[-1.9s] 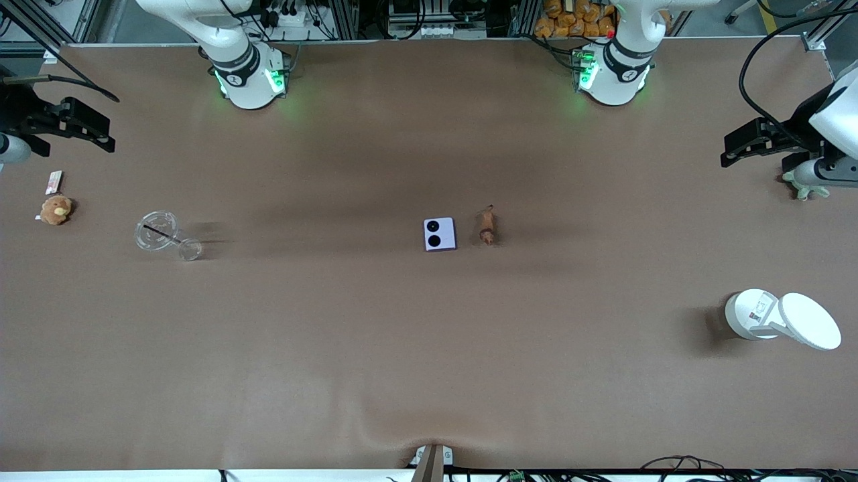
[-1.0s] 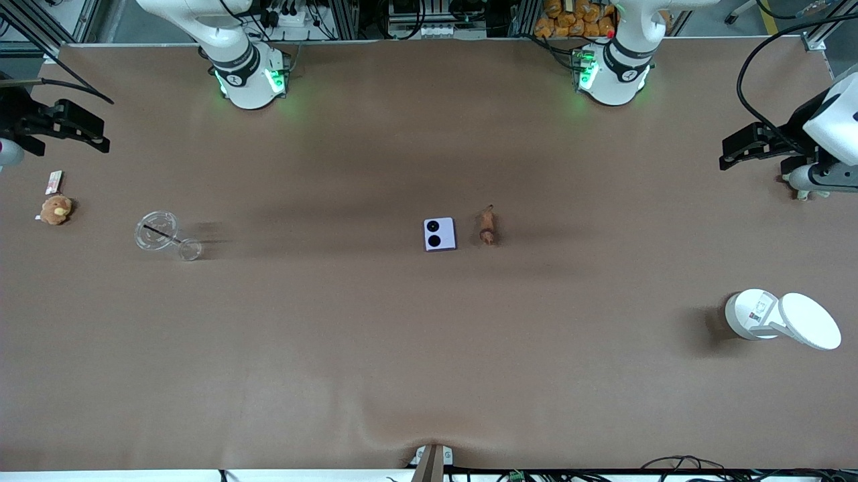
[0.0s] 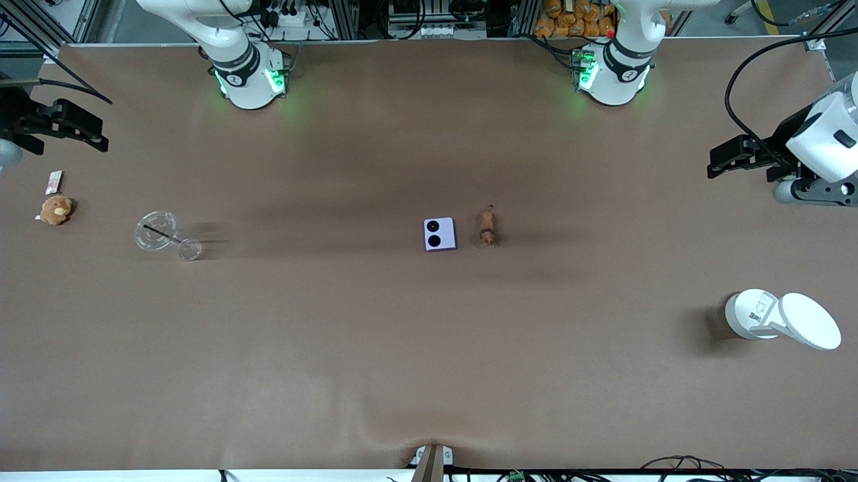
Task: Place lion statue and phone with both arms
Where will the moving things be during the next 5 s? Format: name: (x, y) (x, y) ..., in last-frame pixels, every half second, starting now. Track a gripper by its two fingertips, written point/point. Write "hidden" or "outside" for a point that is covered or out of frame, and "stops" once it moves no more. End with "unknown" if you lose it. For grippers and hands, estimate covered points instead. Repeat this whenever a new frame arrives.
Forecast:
robot's left gripper: (711, 175)/(765, 177) (705, 182)/(757, 184) (676, 188)/(726, 187) (647, 204)/(694, 198) (622, 223)/(664, 214) (547, 231)/(588, 225) (483, 223)/(522, 218) (467, 221)/(504, 218) (468, 228)/(503, 226) (478, 230)/(499, 229) (491, 242)/(499, 242)

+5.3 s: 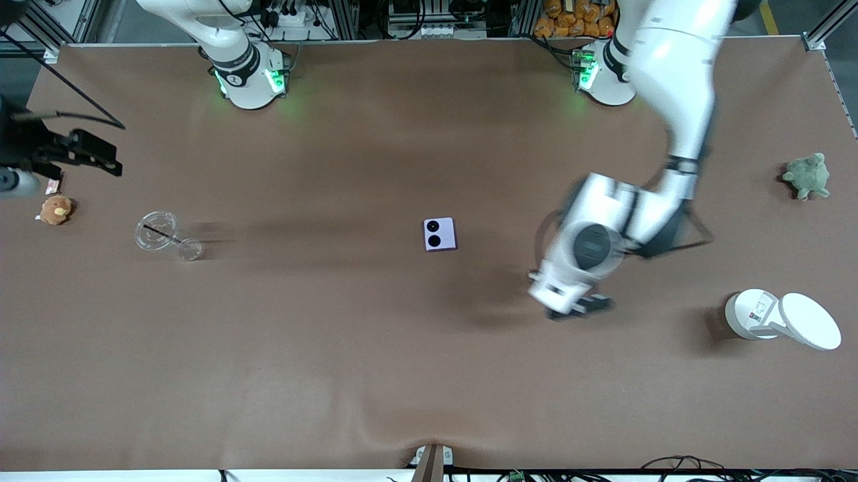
brown lion statue: hidden (676, 293) (691, 296) (696, 300) (692, 303) stops
robot's left gripper: (548, 276)/(554, 275) (644, 303)/(652, 302) (685, 299)/(694, 300) (672, 309)/(682, 310) (674, 310)/(685, 312) (669, 310)/(691, 313) (664, 310)/(699, 316) (673, 309)/(711, 316) (665, 294)/(709, 298) (687, 260)/(739, 259) (709, 210)/(764, 207)
robot's right gripper: (62, 174)/(118, 170) (94, 198)/(146, 193) (164, 203)/(214, 190) (247, 236)/(290, 221) (326, 257)/(366, 245) (372, 257)/(409, 247) (395, 249)/(429, 239) (410, 245)/(443, 236) (419, 243)/(451, 234) (421, 240)/(454, 232) (428, 234)/(460, 226)

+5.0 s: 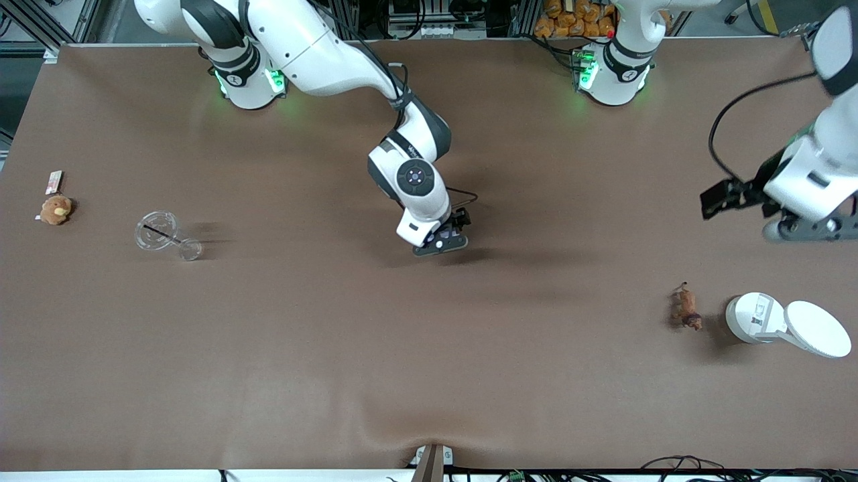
lilac flip phone: hidden hidden hidden (354, 272) (321, 270) (276, 265) (244, 260) (239, 255) (242, 249) stops
robot's left gripper: (707, 214)/(762, 211) (709, 179)/(766, 178) (706, 178)/(764, 178) (712, 176)/(769, 176) (711, 175)/(769, 175) (713, 175)/(771, 175) (720, 175)/(779, 175) (733, 174)/(793, 173) (709, 178)/(767, 179) stops
robot's right gripper: (427, 235)/(459, 227) (427, 235)/(457, 226) (413, 241)/(442, 235) (357, 254)/(390, 252) (294, 263)/(327, 263) (262, 254)/(293, 253) (226, 252)/(255, 250) (220, 246)/(248, 244) (230, 240)/(257, 238) (221, 241)/(253, 239) (207, 261)/(242, 254)

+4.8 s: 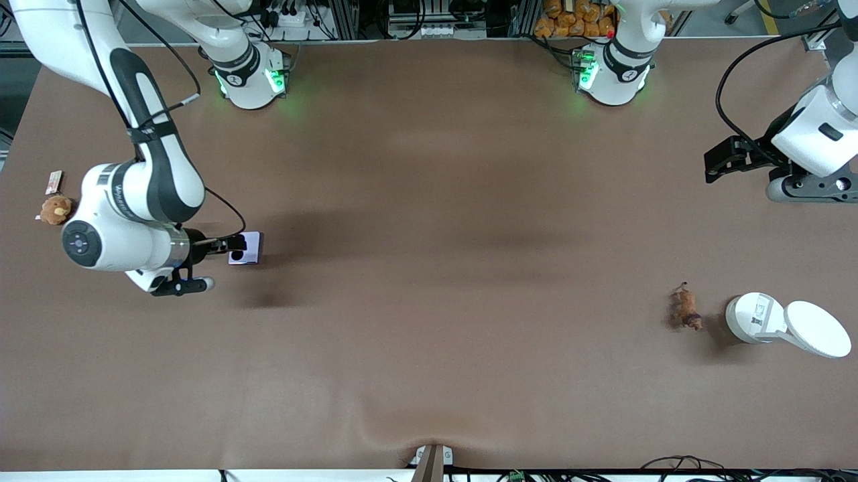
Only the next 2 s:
robot's right gripper: (210, 250)/(243, 246) (169, 278)/(213, 268) (133, 262)/(184, 249) (62, 175)/(121, 166) (84, 162)/(137, 157)

